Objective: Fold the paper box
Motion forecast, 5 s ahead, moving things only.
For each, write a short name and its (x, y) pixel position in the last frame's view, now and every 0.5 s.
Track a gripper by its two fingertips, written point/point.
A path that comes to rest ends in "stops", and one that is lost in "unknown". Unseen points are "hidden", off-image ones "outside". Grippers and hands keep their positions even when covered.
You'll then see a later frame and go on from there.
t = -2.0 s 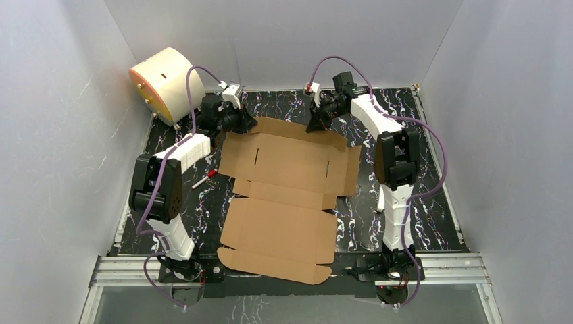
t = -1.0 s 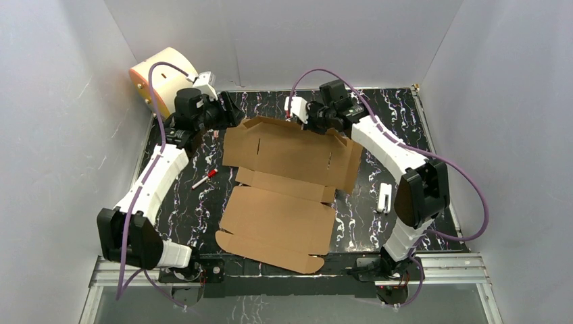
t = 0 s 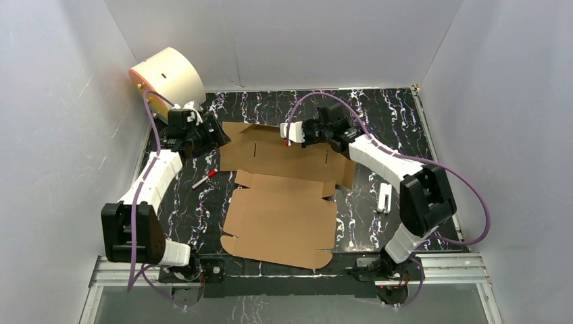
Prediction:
brown cardboard box: (282, 192) (284, 190) (285, 188) (286, 185) (292, 184) (292, 184) (292, 186) (291, 184) (291, 181) (291, 177) (290, 173)
robot's left gripper: (212, 148)/(230, 140) (220, 170)/(235, 160) (236, 176)/(249, 168) (235, 177)/(245, 170) (252, 169)/(257, 167) (258, 166)/(264, 164) (255, 160)/(265, 157) (220, 147)/(233, 143) (206, 142)/(220, 138) (218, 132)/(223, 131) (225, 131)/(226, 131)

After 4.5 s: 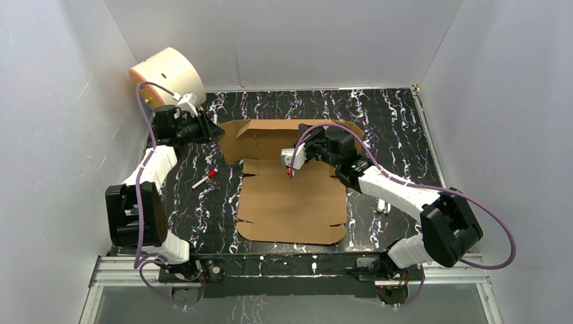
robot's left gripper: (219, 131)/(223, 131) (225, 131)/(226, 131) (236, 132)/(237, 133) (245, 149)/(246, 150) (245, 155)/(248, 155) (238, 145)/(249, 148) (205, 130)/(216, 130) (199, 119)/(209, 118) (215, 129)/(223, 128) (228, 138)/(235, 140) (244, 147)/(251, 151)
robot's right gripper: (299, 126)/(299, 126) (296, 120)/(296, 120) (296, 118)/(296, 118) (297, 132)/(297, 132) (297, 137)/(297, 137) stops

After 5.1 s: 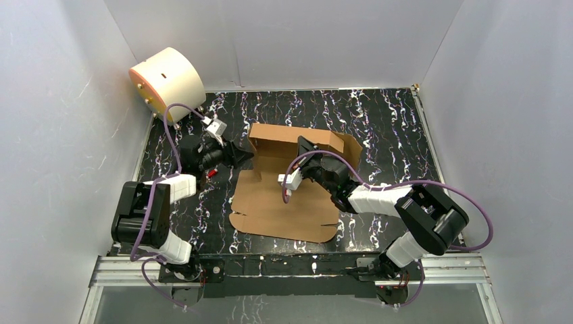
brown cardboard box: (291, 181) (288, 180) (286, 179) (285, 178) (283, 177) stops
robot's left gripper: (246, 149)/(253, 154) (249, 144)/(257, 149) (250, 144)/(258, 148) (250, 142)/(256, 144) (248, 135)/(256, 137) (244, 133)/(251, 132) (243, 131)/(249, 130) (241, 132)/(248, 130) (233, 139)/(247, 135) (219, 144)/(239, 138) (235, 146)/(257, 143)
robot's right gripper: (298, 138)/(298, 138) (296, 139)/(296, 139) (295, 137)/(295, 137) (294, 137)/(294, 137) (292, 136)/(292, 136) (291, 135)/(291, 135) (291, 134)/(291, 134) (290, 134)/(290, 134) (289, 140)/(288, 134) (292, 147)/(293, 130) (304, 146)/(316, 128)

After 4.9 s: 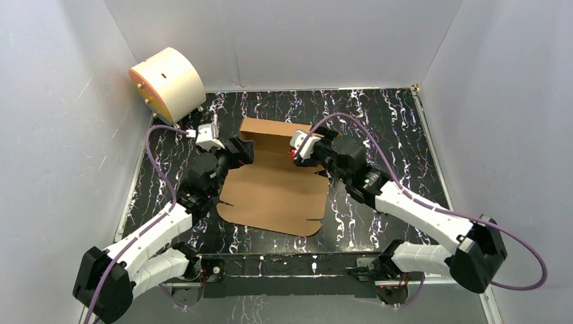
brown cardboard box: (279, 177) (279, 177) (279, 177) (279, 177) (279, 177) (279, 177) (278, 175) (274, 170) stops
robot's left gripper: (231, 144)/(253, 140) (262, 166)/(281, 167) (276, 174)/(295, 179) (296, 166)/(315, 177) (305, 165)/(325, 178) (309, 155)/(327, 165) (304, 157)/(314, 162) (299, 159)/(306, 161) (297, 158)/(312, 161) (299, 150)/(319, 154) (305, 138)/(323, 141)
robot's right gripper: (302, 145)/(312, 126) (337, 148)/(357, 138) (341, 157)/(357, 151) (344, 154)/(348, 153) (345, 155)/(345, 155) (345, 156)/(345, 156) (344, 156)/(344, 156) (339, 158)/(339, 158) stops

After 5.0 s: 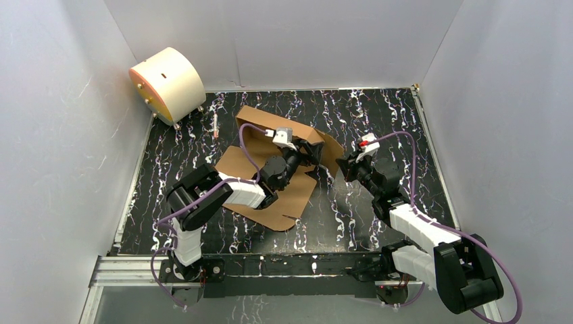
robot's left gripper: (305, 138)/(322, 141) (308, 141)/(311, 142) (301, 147)/(315, 155) (302, 156)/(321, 169) (300, 155)/(313, 163) (296, 154)/(303, 156) (294, 156)/(300, 158) (294, 158)/(302, 161) (294, 159)/(306, 164) (289, 161)/(304, 167) (274, 157)/(289, 157)
robot's right gripper: (338, 158)/(338, 158) (337, 158)/(337, 158) (337, 158)/(337, 158) (337, 158)/(337, 158) (337, 158)/(337, 158) (334, 159)/(336, 158) (340, 142)/(348, 139) (332, 149)/(338, 146) (317, 157)/(322, 152) stops

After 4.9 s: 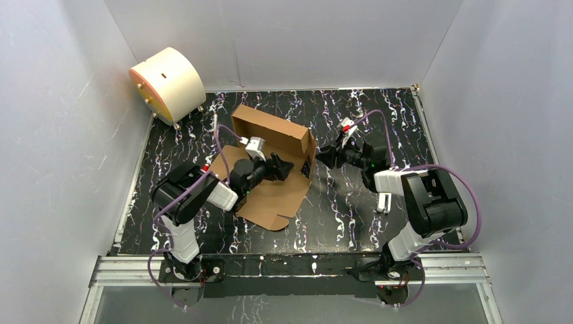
brown cardboard box: (262, 167) (262, 167) (261, 167) (261, 167) (262, 166) (265, 166) (268, 167) (275, 169) (282, 172) (290, 183) (288, 192)
robot's left gripper: (277, 160)/(293, 162) (265, 145)/(277, 140) (259, 134)/(264, 124) (261, 124)/(262, 118) (261, 119)/(261, 118) (262, 122)/(262, 122) (266, 124)/(265, 123) (269, 127)/(269, 126) (268, 136)/(267, 131) (255, 143)/(263, 135) (252, 124)/(272, 121)
robot's right gripper: (315, 154)/(320, 148) (314, 156)/(320, 148) (310, 157)/(318, 148) (306, 158)/(314, 148) (301, 152)/(311, 142) (298, 148)/(309, 138) (300, 142)/(311, 134) (307, 137)/(314, 133) (313, 135)/(316, 133) (312, 138)/(313, 137) (304, 143)/(305, 142)

